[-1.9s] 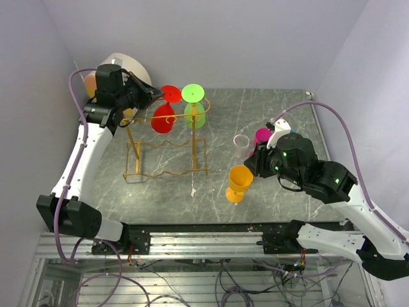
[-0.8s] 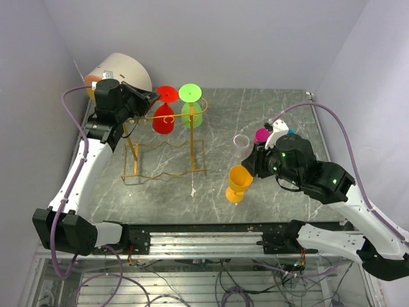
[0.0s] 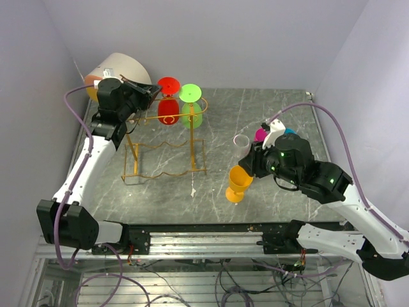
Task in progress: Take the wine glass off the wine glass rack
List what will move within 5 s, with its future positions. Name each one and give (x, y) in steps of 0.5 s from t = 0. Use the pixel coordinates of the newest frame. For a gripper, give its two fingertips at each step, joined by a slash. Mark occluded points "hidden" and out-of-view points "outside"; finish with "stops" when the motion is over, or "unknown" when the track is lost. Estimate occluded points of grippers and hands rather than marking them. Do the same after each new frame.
red wine glass: (168, 103) (167, 93) (156, 72) (156, 67) (167, 106) (170, 147) (172, 159) (174, 163) (179, 166) (196, 144) (250, 128)
robot's left gripper: (160, 87)/(160, 87) (160, 80)/(160, 80) (142, 61)/(142, 61) (134, 68)/(134, 68) (124, 124)/(124, 124) (122, 170)/(122, 170) (125, 179)/(125, 179) (123, 181)/(123, 181) (123, 178)/(123, 178) (135, 151)/(128, 157) (126, 132)/(128, 132)
robot's right gripper: (240, 162)/(246, 160) (239, 162)/(245, 160) (237, 160)/(242, 158) (234, 159)/(239, 156) (215, 156)/(221, 145) (209, 149)/(210, 130) (212, 163)/(206, 139) (206, 169)/(200, 157) (208, 170)/(207, 168) (221, 164)/(220, 162) (258, 105)/(259, 105)

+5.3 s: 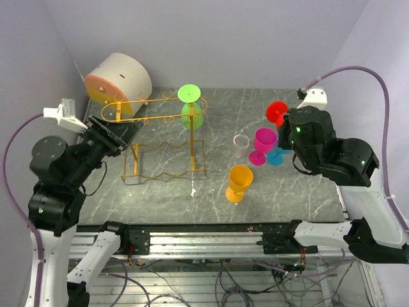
red wine glass: (284, 120) (282, 156) (277, 173) (269, 177) (262, 176) (258, 174) stops
robot's left gripper: (135, 126)/(140, 122) (138, 114)/(143, 111) (141, 115)/(146, 112) (140, 117)/(146, 114) (140, 119)/(146, 116) (141, 122)/(147, 118) (151, 109)/(157, 104) (160, 77)/(165, 71) (175, 95)/(181, 91) (176, 96)/(181, 92) (178, 94)/(183, 91)
robot's right gripper: (280, 127)/(281, 128) (276, 159)/(277, 159) (271, 176)/(272, 175) (261, 179)/(262, 179) (256, 177)/(259, 176) (257, 163)/(263, 162) (262, 147)/(273, 147) (269, 142)/(280, 143) stops

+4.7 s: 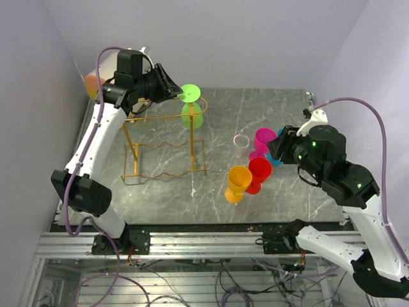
green wine glass: (191, 107) (191, 107) (194, 107) (187, 107) (188, 105) (188, 104) (188, 100) (187, 94) (187, 74) (179, 71) (165, 97)
robot's left gripper: (177, 95)/(183, 92) (181, 92)/(184, 90) (183, 94)/(186, 92) (187, 90)/(187, 90) (190, 88)/(190, 88) (185, 88)/(185, 88) (184, 83)/(184, 83) (183, 79)/(183, 79) (179, 64)/(179, 64) (160, 56)/(160, 56) (132, 101)/(132, 101)
robot's right gripper: (268, 143)/(279, 143) (268, 143)/(279, 143) (267, 143)/(278, 144) (267, 144)/(277, 145) (267, 144)/(278, 145) (267, 144)/(277, 144) (265, 142)/(276, 143) (264, 143)/(274, 144) (261, 143)/(270, 143) (246, 132)/(255, 130) (215, 126)/(217, 115)

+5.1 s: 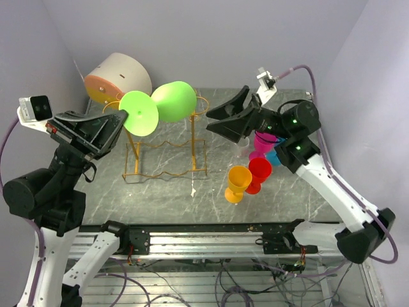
green wine glass: (160, 106) (165, 113) (167, 114) (198, 96) (230, 78) (260, 69) (278, 115) (296, 161) (292, 177) (280, 180) (277, 180)
robot's left gripper: (126, 109)/(126, 109) (131, 113)/(131, 113) (133, 114)/(133, 114) (134, 114)/(134, 114) (137, 111)/(134, 111) (129, 115)/(131, 112) (132, 122)/(136, 119) (132, 131)/(137, 128) (128, 138)/(133, 135) (123, 149)/(128, 146) (122, 152)/(128, 149)
robot's right gripper: (207, 125)/(207, 113) (206, 124)/(198, 112) (205, 124)/(195, 113) (201, 122)/(198, 118) (206, 122)/(205, 121) (281, 76)/(282, 76) (306, 132)/(307, 132) (299, 165)/(300, 166) (285, 172)/(286, 172) (273, 177)/(276, 177) (271, 164)/(281, 165)

